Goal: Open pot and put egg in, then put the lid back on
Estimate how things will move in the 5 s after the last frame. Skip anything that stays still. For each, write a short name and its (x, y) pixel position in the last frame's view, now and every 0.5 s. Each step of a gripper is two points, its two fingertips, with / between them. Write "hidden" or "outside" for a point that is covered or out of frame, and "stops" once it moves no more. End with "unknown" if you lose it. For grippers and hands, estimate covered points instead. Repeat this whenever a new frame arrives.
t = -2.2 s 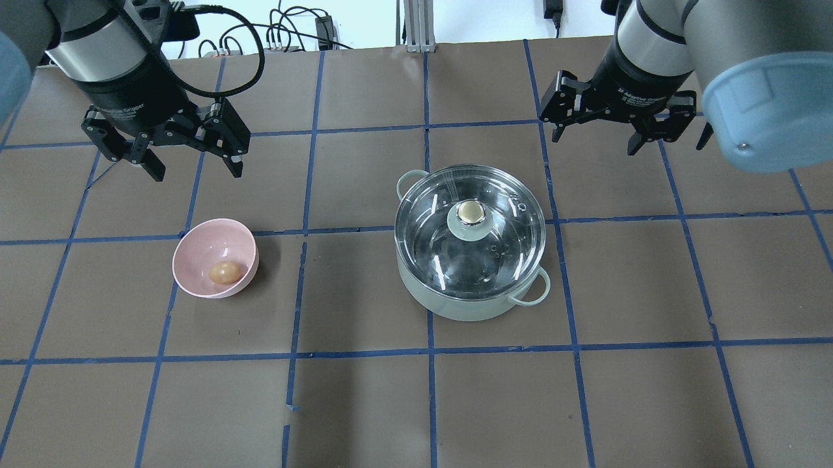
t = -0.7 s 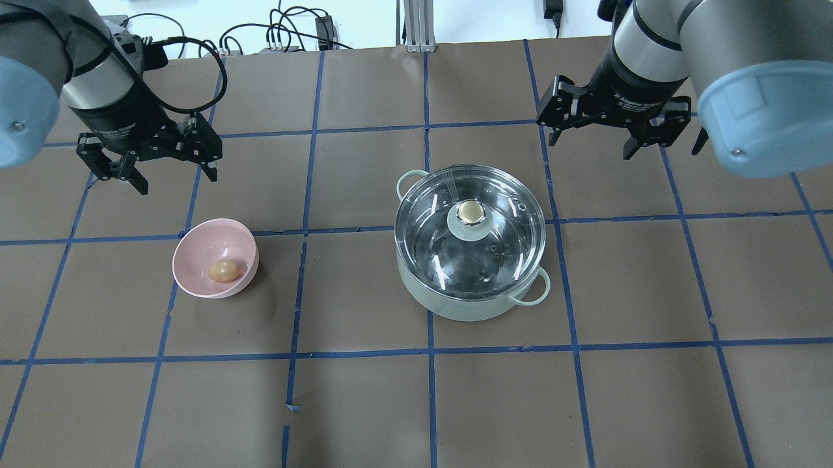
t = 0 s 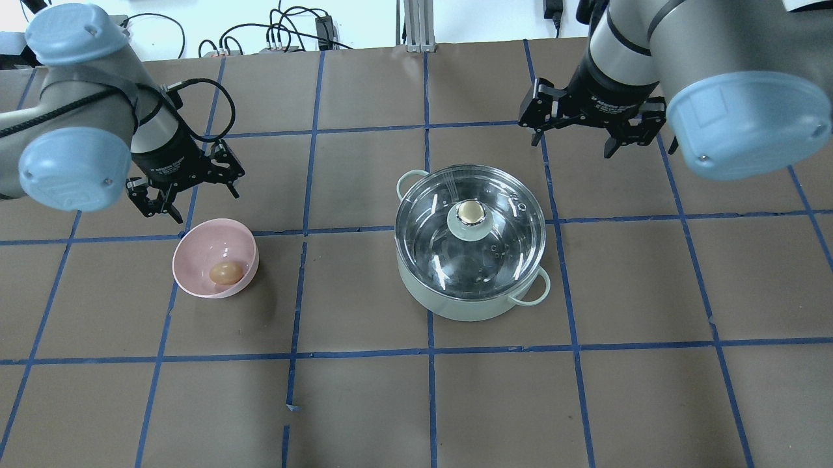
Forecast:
glass pot lid: (470, 231) (470, 231) (470, 231) (470, 231) (470, 231) (469, 231) (481, 214) (493, 198) (524, 170) (573, 150) (609, 139)
robot's left gripper: (182, 219)/(233, 196) (184, 247)/(224, 215) (195, 267)/(227, 229) (198, 265)/(224, 224) (202, 265)/(224, 223) (209, 271)/(228, 230) (213, 284)/(233, 243) (214, 282)/(233, 242) (217, 282)/(233, 248) (222, 278)/(232, 256) (222, 277)/(232, 256)
robot's right gripper: (536, 142)/(603, 154) (474, 162)/(535, 170) (457, 196)/(515, 204) (438, 210)/(494, 216) (438, 208)/(490, 213) (448, 212)/(484, 216) (452, 213)/(483, 216) (473, 187)/(504, 189) (506, 142)/(539, 146) (572, 119)/(608, 123) (596, 111)/(632, 115)

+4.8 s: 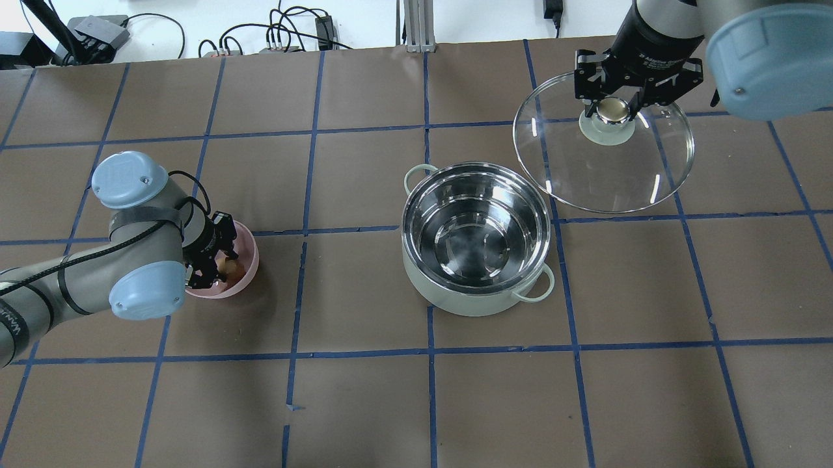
glass pot lid: (604, 142) (618, 136) (635, 136) (638, 142) (640, 147) (641, 148) (642, 149) (640, 151) (639, 153) (637, 153) (605, 160)
brown egg: (230, 268) (223, 251) (219, 218) (280, 201) (340, 187) (390, 187) (440, 186) (463, 194) (470, 206) stops
robot's left gripper: (223, 278)/(233, 257) (218, 263)/(228, 242) (207, 227)/(219, 206) (252, 196)/(264, 174) (332, 199)/(341, 175) (396, 201)/(402, 176) (442, 194)/(444, 169) (455, 202)/(457, 178) (463, 210)/(465, 185) (445, 182)/(451, 147) (332, 156)/(349, 118)
robot's right gripper: (590, 114)/(626, 117) (605, 108)/(642, 111) (625, 108)/(662, 111) (628, 115)/(665, 118) (629, 120)/(666, 123) (629, 121)/(666, 124) (629, 121)/(666, 123) (628, 123)/(665, 126) (627, 125)/(664, 127) (626, 125)/(663, 127) (608, 133)/(644, 136)

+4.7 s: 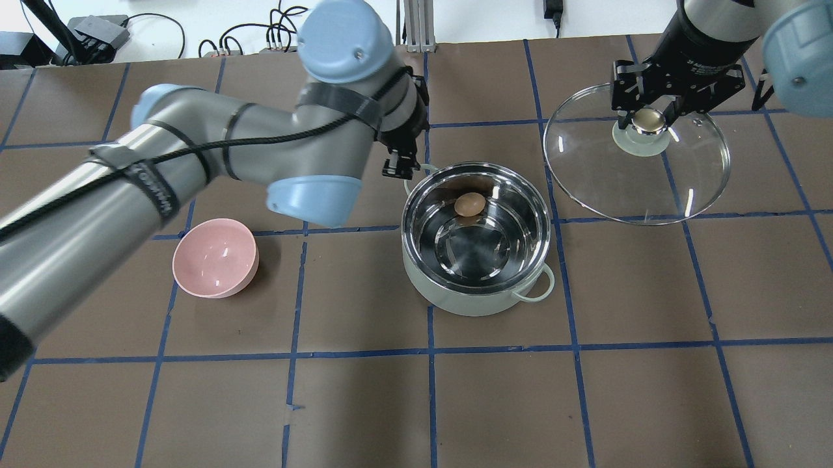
glass pot lid: (636, 153) (589, 164) (541, 175) (482, 183) (463, 190) (463, 191) (465, 191) (466, 191) (470, 203) (473, 213) (474, 218)
robot's left gripper: (413, 166)/(421, 128) (290, 165)/(315, 127) (200, 186)/(252, 157) (146, 187)/(211, 171) (136, 186)/(207, 174) (139, 181)/(213, 174) (156, 147)/(228, 140) (174, 146)/(244, 141) stops
robot's right gripper: (624, 126)/(660, 128) (595, 138)/(631, 141) (534, 146)/(568, 152) (464, 157)/(494, 165) (451, 165)/(481, 173) (453, 166)/(483, 174) (454, 166)/(484, 174) (455, 165)/(485, 173) (460, 177)/(489, 184) (461, 189)/(490, 196) (462, 193)/(492, 200)

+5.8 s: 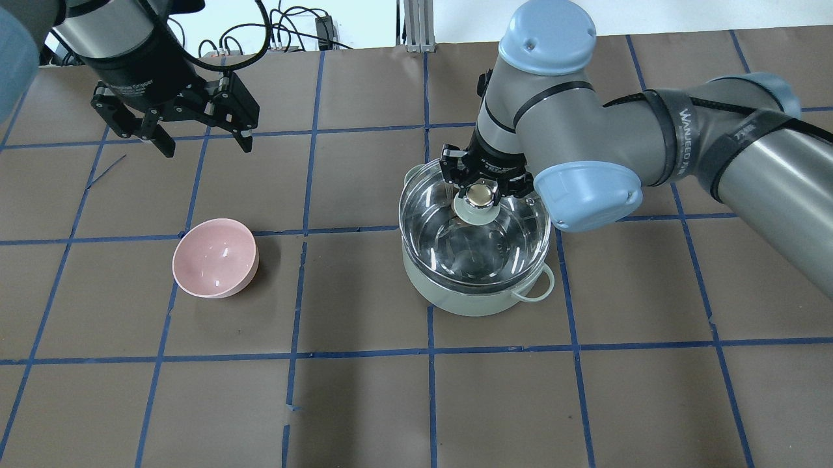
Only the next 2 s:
robot's right gripper: (464, 196)/(493, 203) (464, 199)/(494, 206) (465, 202)/(496, 209) (461, 195)/(506, 206) (487, 160)/(545, 172)

